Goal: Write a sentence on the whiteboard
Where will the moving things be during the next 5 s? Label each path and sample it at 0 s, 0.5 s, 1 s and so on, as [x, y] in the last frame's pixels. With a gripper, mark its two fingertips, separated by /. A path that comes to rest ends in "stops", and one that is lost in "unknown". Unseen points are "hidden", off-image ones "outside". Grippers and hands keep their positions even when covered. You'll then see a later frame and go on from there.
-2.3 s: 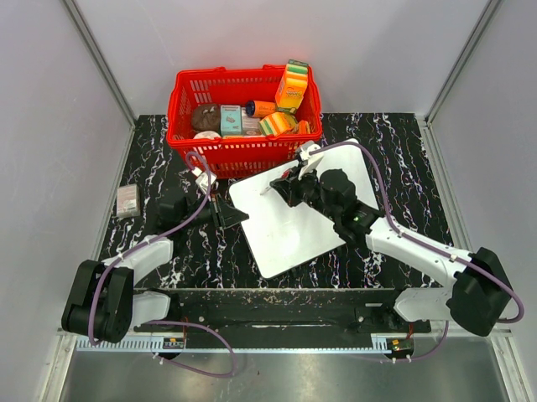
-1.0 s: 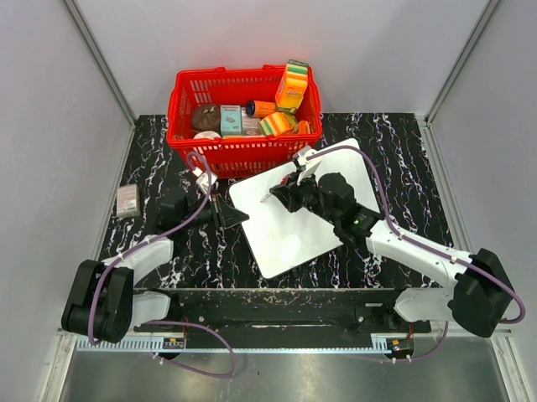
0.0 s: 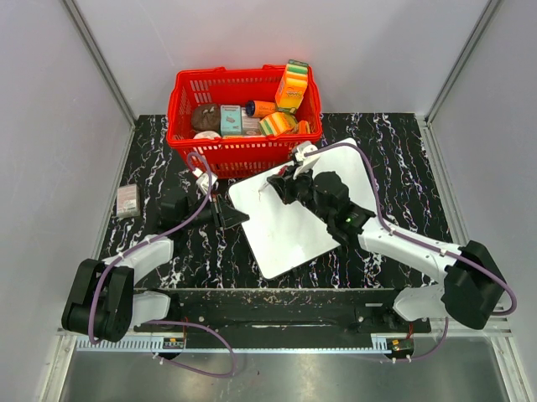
red and white marker: [274, 178] [274, 175] [277, 177] [281, 181] [283, 183] [282, 176] [284, 175] [286, 176] [288, 178] [286, 179] [288, 174]
robot's right gripper: [272, 177]/[272, 176] [272, 173]/[273, 172] [275, 176]/[275, 176] [279, 181]/[280, 181] [281, 183]/[282, 183] [280, 175]/[280, 175] [279, 171]/[279, 170] [285, 176]/[286, 176] [285, 178]/[286, 178] [284, 179]/[285, 179] [287, 174]/[287, 174]

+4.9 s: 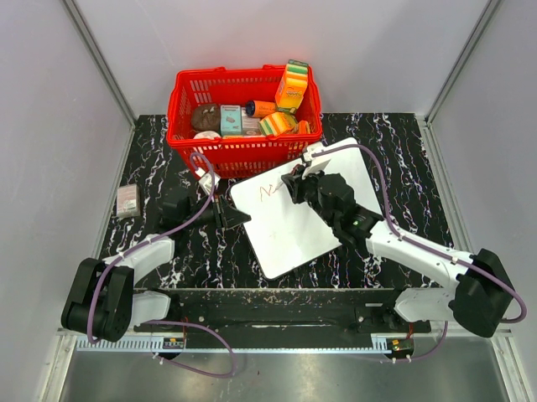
red and white marker: [288, 175] [288, 174] [287, 177] [290, 179] [293, 175] [295, 172] [293, 170] [296, 173] [298, 175] [299, 173] [300, 169]
robot's right gripper: [286, 175]/[287, 175] [285, 174]/[285, 174] [284, 179]/[284, 179] [288, 180]/[289, 180] [291, 176]/[292, 176] [293, 171]/[294, 171] [291, 170]/[291, 170] [294, 174]/[294, 173] [296, 177]/[296, 177] [297, 172]/[297, 172] [297, 169]/[297, 169]

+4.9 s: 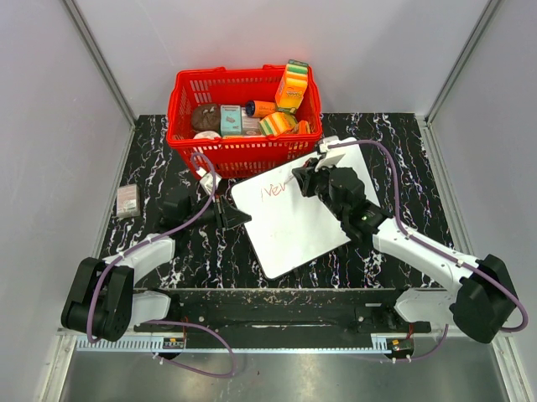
red and white marker: [300, 169] [300, 170] [303, 173] [303, 172] [302, 171] [304, 167] [314, 166] [326, 172] [329, 172] [325, 172] [321, 168]
robot's right gripper: [297, 169]/[297, 169] [297, 169]/[297, 169] [300, 173]/[300, 173] [300, 173]/[300, 173] [300, 171]/[300, 171] [301, 168]/[301, 167] [310, 165]/[311, 165] [325, 171]/[325, 171] [327, 172]/[327, 171] [323, 172]/[323, 172] [317, 167]/[318, 167]

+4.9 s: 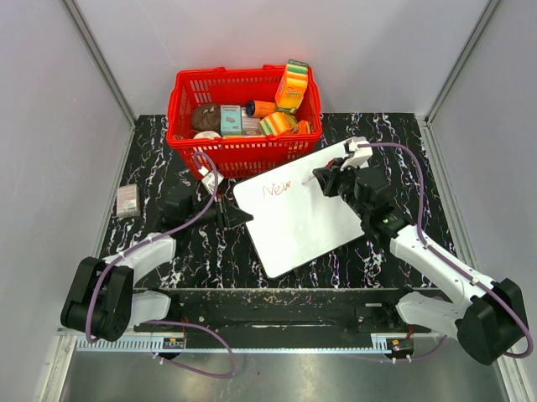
red and white marker: [321, 170] [321, 163] [319, 164] [317, 166] [319, 170] [320, 169] [322, 160] [321, 154] [321, 156] [323, 161] [324, 167]
robot's right gripper: [318, 170]/[318, 170] [318, 162]/[318, 162] [315, 162]/[315, 162] [314, 166]/[315, 166] [316, 170]/[317, 170] [318, 169]/[318, 169] [319, 158]/[320, 158] [318, 154]/[319, 154] [318, 154]/[318, 154] [320, 161]/[321, 161] [321, 168]/[322, 168]

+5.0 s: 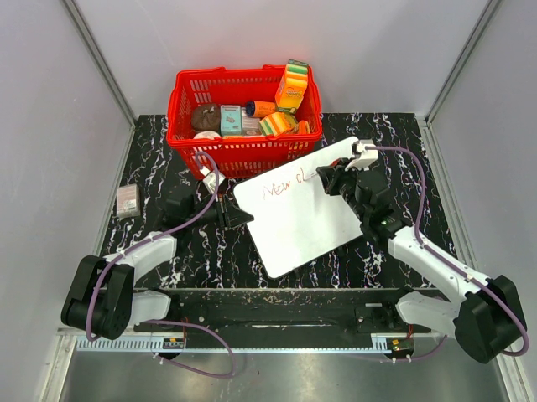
red and white marker: [324, 168] [322, 165] [323, 161] [324, 159] [328, 163] [331, 167] [335, 164] [335, 162] [334, 159] [331, 160] [332, 163]
robot's right gripper: [321, 168]/[322, 168] [320, 165]/[320, 165] [320, 160]/[321, 160] [322, 159]/[323, 159] [325, 163]/[325, 163] [328, 168]/[328, 168] [332, 162]/[333, 162] [333, 161]/[333, 161] [332, 159]/[333, 159] [329, 160]/[330, 160] [329, 164]/[330, 164]

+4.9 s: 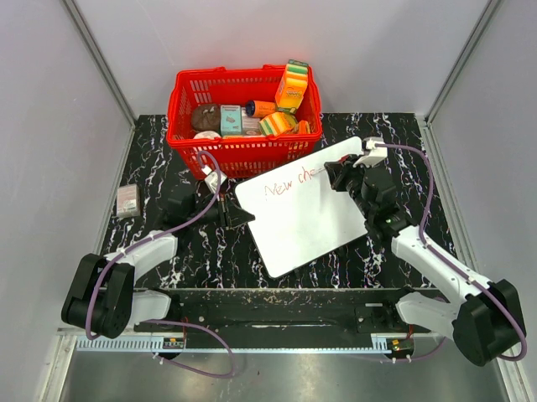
robot's right gripper: [329, 164]/[330, 164] [331, 165]/[331, 165] [331, 163]/[332, 163] [331, 159]/[332, 159] [331, 160]/[332, 160] [333, 165]/[334, 165] [335, 163]/[336, 163] [336, 155]/[336, 155] [335, 156]/[335, 156] [336, 159]/[336, 160] [337, 163]/[337, 164]

